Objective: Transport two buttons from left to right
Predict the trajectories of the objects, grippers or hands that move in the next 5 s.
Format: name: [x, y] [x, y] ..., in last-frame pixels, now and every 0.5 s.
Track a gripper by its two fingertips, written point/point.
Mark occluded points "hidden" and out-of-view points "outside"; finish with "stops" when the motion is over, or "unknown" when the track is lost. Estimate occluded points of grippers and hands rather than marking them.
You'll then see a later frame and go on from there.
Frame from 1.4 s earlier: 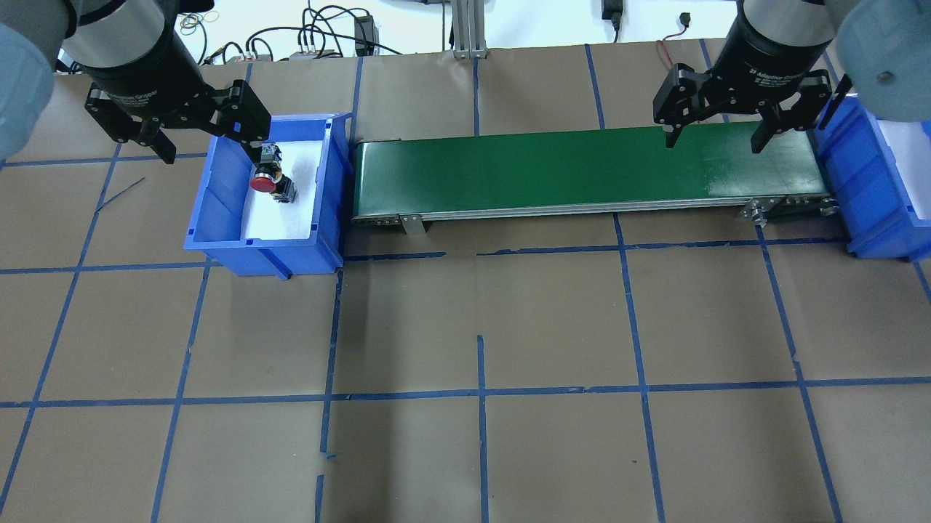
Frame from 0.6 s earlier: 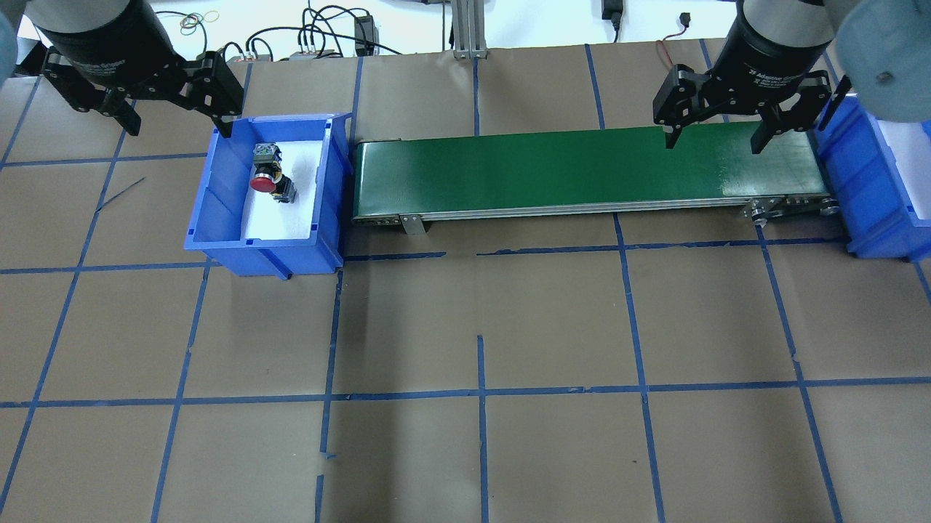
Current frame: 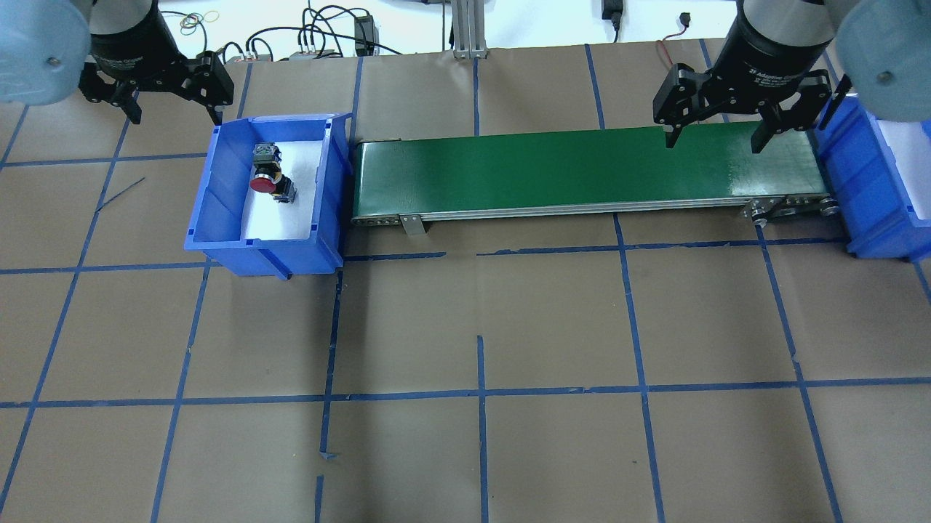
red push button: [266, 167] [266, 167] [266, 167] [266, 167] [266, 167] [266, 167] [262, 163] [248, 152] [255, 137] [317, 143] [364, 155]
robot's left gripper: [140, 119]/[215, 120] [182, 126]/[247, 124] [214, 142]/[273, 138] [226, 145]/[281, 140] [234, 156]/[287, 150] [240, 168]/[290, 163] [255, 172]/[281, 169] [237, 156]/[261, 154] [243, 138]/[268, 135] [310, 143]/[334, 138] [356, 158]/[379, 153]

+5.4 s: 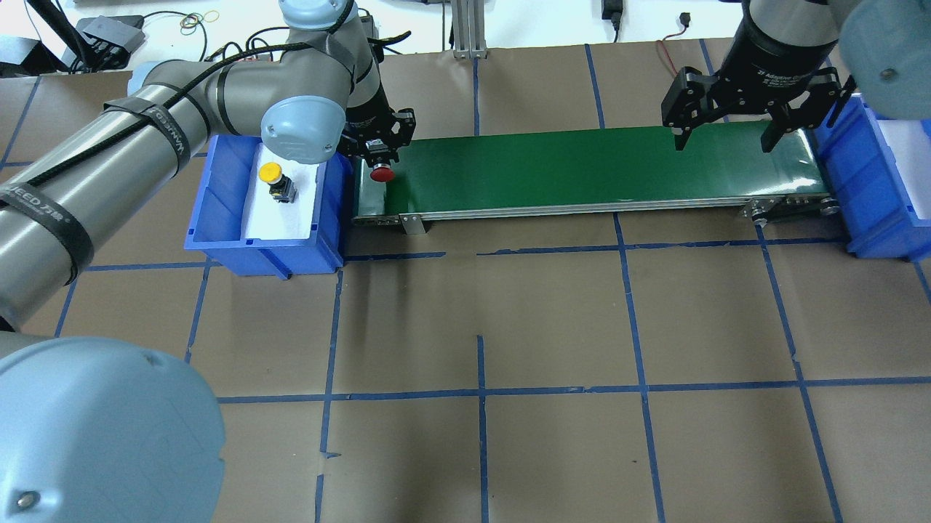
red push button: [380, 160] [387, 160] [395, 160] [400, 160] [407, 160] [415, 158] [423, 158] [431, 158] [439, 157] [447, 157] [455, 157]
robot's left gripper: [371, 161]/[393, 156] [379, 152]/[401, 148] [379, 153]/[408, 148] [359, 141]/[411, 132] [265, 113]/[320, 102] [245, 123]/[297, 113] [251, 147]/[301, 140] [242, 160]/[292, 153] [245, 171]/[295, 164] [254, 177]/[291, 172] [257, 165]/[279, 162]

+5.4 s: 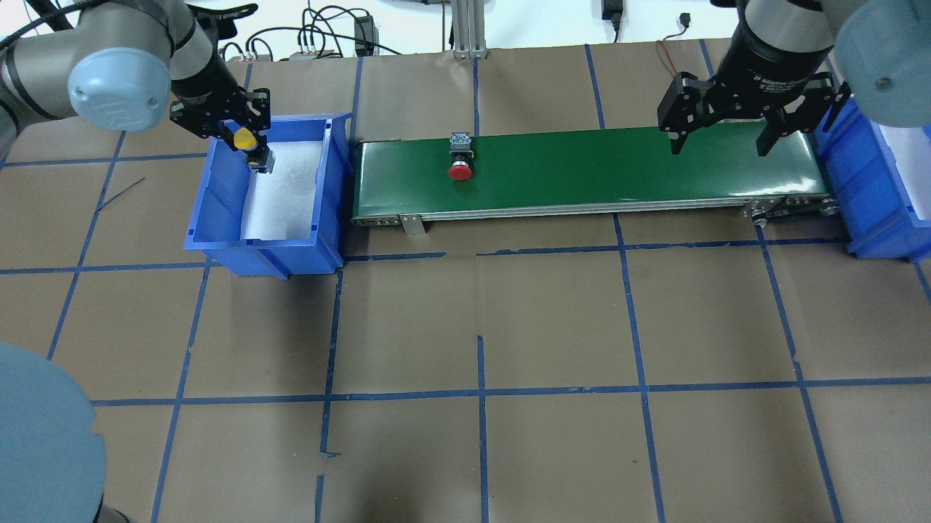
red push button: [461, 157] [469, 155] [478, 155] [486, 155] [493, 154] [500, 154] [508, 154] [515, 154] [523, 153] [531, 153] [538, 153]
yellow push button: [253, 150] [270, 128] [306, 122] [352, 128] [379, 140] [387, 146] [394, 152] [400, 154] [404, 153] [412, 152] [419, 151]
robot's left gripper: [238, 145]/[263, 141] [253, 121]/[280, 117] [291, 119]/[317, 113] [340, 127]/[365, 121] [366, 138]/[390, 132] [372, 141]/[396, 135] [374, 141]/[398, 136] [362, 139]/[408, 129] [339, 119]/[394, 110] [244, 107]/[307, 98] [170, 130]/[244, 117]

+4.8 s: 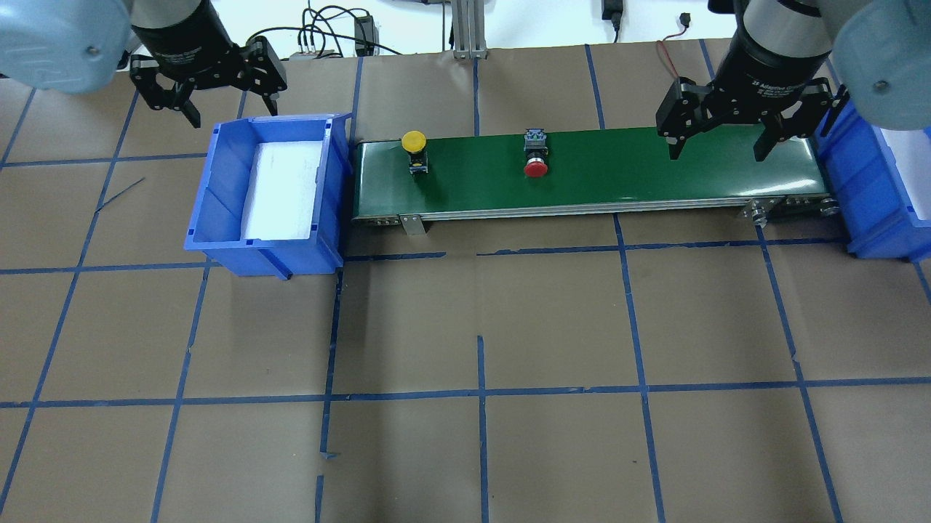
red push button: [535, 153] [543, 153] [551, 152] [558, 151] [565, 151] [571, 151] [578, 150] [585, 150] [592, 150] [599, 150] [607, 149]
yellow push button: [416, 151] [424, 151] [430, 151] [438, 150] [445, 150] [451, 150] [459, 150] [466, 150] [472, 149] [480, 148] [488, 148]
robot's left gripper: [200, 122]/[270, 110] [149, 149]/[224, 139] [182, 141]/[251, 135] [261, 97]/[327, 87] [328, 101]/[390, 91] [354, 99]/[414, 90] [368, 96]/[426, 87] [373, 97]/[431, 87] [377, 95]/[434, 86] [381, 93]/[437, 83] [372, 88]/[433, 78]
robot's right gripper: [675, 153]/[754, 154] [676, 152]/[754, 154] [674, 152]/[752, 154] [676, 152]/[754, 154] [676, 152]/[755, 154] [678, 152]/[756, 154] [678, 152]/[756, 153] [678, 152]/[756, 153] [678, 152]/[756, 153] [696, 137]/[774, 141] [728, 96]/[799, 98]

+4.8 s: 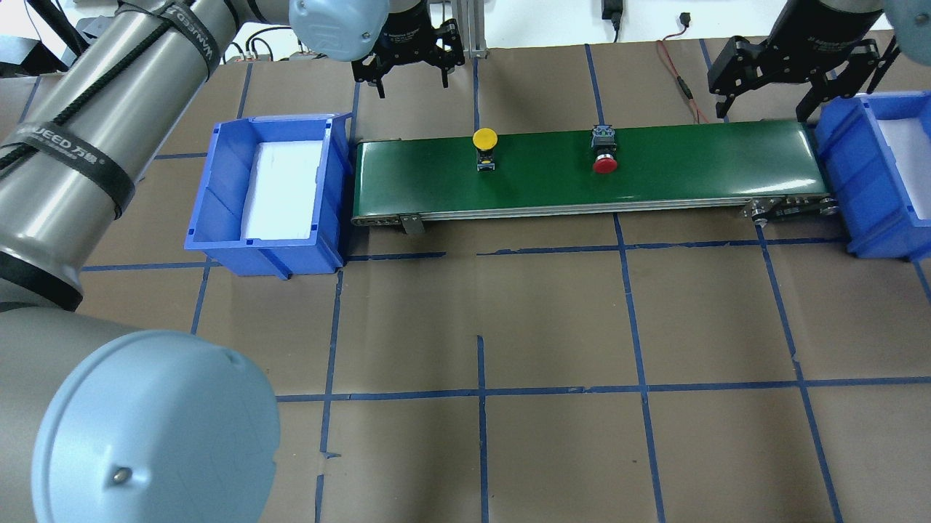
red push button: [604, 150] [612, 148] [619, 148] [627, 148] [634, 148] [642, 147] [651, 147] [658, 147] [666, 146] [674, 145] [682, 145]
yellow push button: [486, 148] [492, 148] [501, 148] [509, 147] [517, 147] [524, 147] [533, 147] [541, 146] [548, 145] [557, 145] [565, 145]
robot's left gripper: [382, 91]/[440, 81] [310, 98]/[377, 85] [173, 143]/[245, 118] [159, 142]/[234, 115] [166, 144]/[241, 119] [186, 155]/[261, 134] [183, 157]/[259, 141] stops
robot's right gripper: [721, 114]/[796, 117] [741, 75]/[806, 79] [733, 91]/[791, 95] [723, 108]/[779, 109] [720, 116]/[774, 116] [710, 115]/[763, 118] [705, 118]/[758, 121] [705, 118]/[757, 122] [704, 120]/[756, 123] stops

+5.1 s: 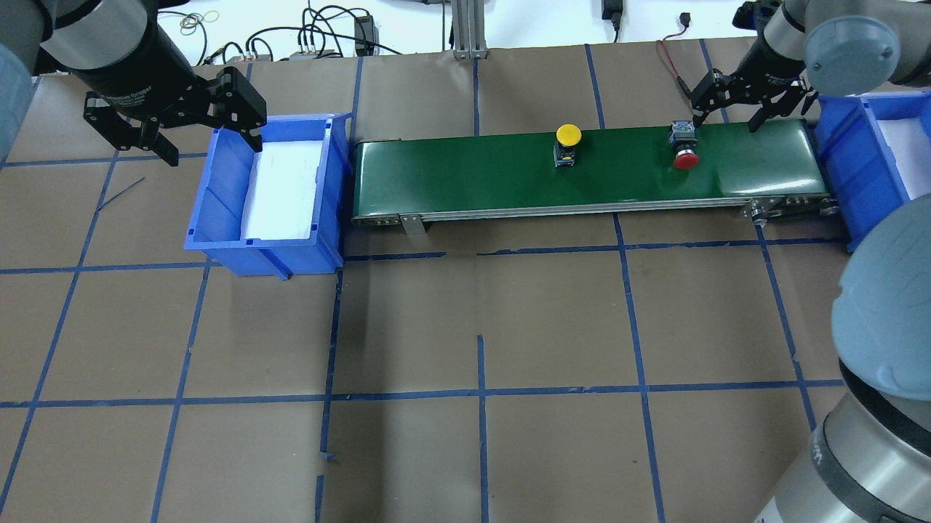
red push button: [684, 145] [693, 145] [700, 144] [708, 144] [764, 129] [821, 114] [879, 100] [895, 124] [909, 150] [918, 165] [921, 167]
yellow push button: [567, 145] [575, 144] [584, 144] [590, 144] [599, 143] [607, 143] [615, 142] [623, 142] [631, 141] [640, 141] [648, 140]
robot's right gripper: [699, 122]/[750, 127] [698, 123]/[749, 127] [691, 130]/[741, 135] [688, 141]/[735, 146] [696, 145]/[721, 148] [734, 123]/[757, 123] [865, 101]/[893, 101] outside [917, 160]/outside [912, 175]/outside [919, 177]/outside

